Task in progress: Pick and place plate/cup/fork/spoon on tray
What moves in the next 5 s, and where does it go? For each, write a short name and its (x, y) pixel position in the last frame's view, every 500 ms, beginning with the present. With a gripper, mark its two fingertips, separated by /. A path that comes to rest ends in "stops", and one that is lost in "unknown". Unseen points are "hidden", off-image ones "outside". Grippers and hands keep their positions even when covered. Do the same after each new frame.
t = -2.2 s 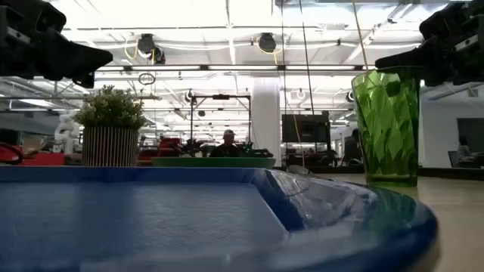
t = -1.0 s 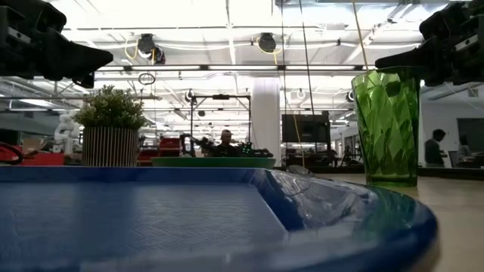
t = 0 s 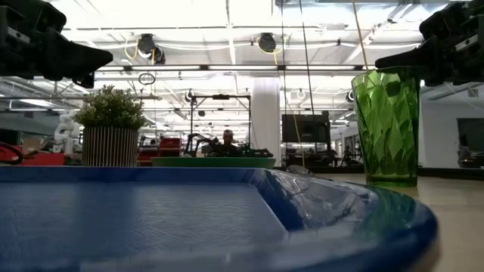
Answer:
green faceted plastic cup: (388, 125) (388, 125) (388, 125) (388, 125) (388, 125) (388, 125) (388, 125) (389, 124) (391, 118) (346, 62) (296, 33)
right gripper: (377, 70)/(375, 63) (384, 42)/(383, 37) (393, 8)/(392, 4) outside outside (413, 49)/(435, 33) (405, 73)/(439, 63) (405, 84)/(424, 81) (411, 78)/(416, 78) (374, 29)/(377, 32) outside

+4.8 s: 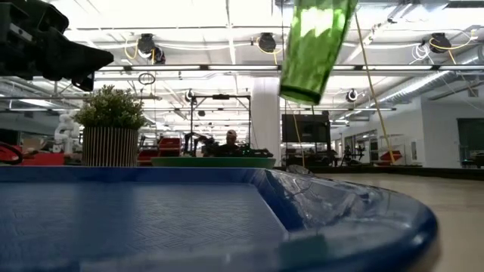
green faceted plastic cup: (316, 41) (266, 23) (247, 23) (259, 53) (276, 51) (271, 36) (259, 21) (232, 14) (215, 6) (214, 2) hidden
left gripper: (113, 56)/(111, 59) (113, 54)/(111, 57) (84, 12)/(82, 20) outside outside outside (226, 31)/(222, 30) (210, 5)/(206, 7) (211, 7)/(208, 9) (209, 1)/(204, 2) outside

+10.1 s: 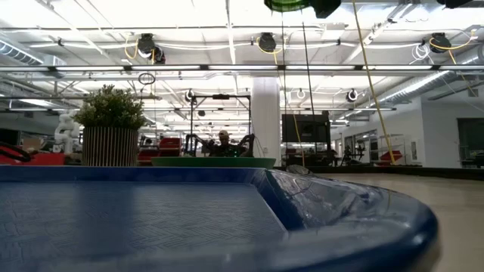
green faceted plastic cup: (288, 2) (290, 3) (292, 5) (294, 6) (276, 11) (183, 26) (91, 41) (24, 61) (3, 90) (3, 108) (3, 112)
left gripper: outside outside outside outside outside outside outside outside outside (0, 59)/(0, 62) (0, 69)/(0, 72)
right gripper: outside outside (291, 2)/(295, 0) (293, 10)/(298, 2) (297, 19)/(304, 4) (299, 15)/(309, 2) (301, 11)/(314, 1) (302, 8)/(318, 0) stops

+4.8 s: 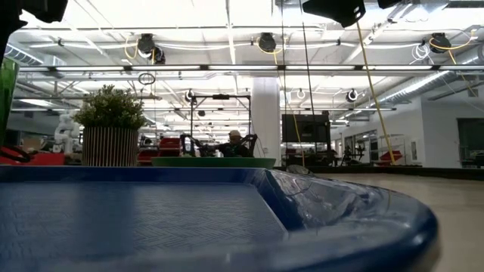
left gripper: (0, 66)/(0, 70) (0, 73)/(0, 75) outside outside outside outside outside (204, 85)/(211, 81) (206, 144)/(209, 146) (222, 155)/(223, 155) (226, 164)/(226, 158)

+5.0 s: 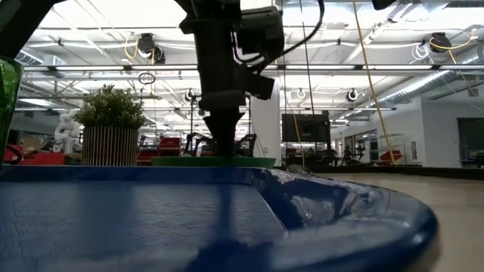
green round plate: (213, 162) (213, 162) (208, 153) (193, 131) (163, 92) (133, 52) (113, 52) (82, 89) (55, 118) (51, 144) (51, 161)
left gripper: (226, 164)/(226, 158) (227, 166)/(226, 161) (214, 150)/(214, 147) (206, 141)/(207, 138) outside outside outside outside outside outside outside

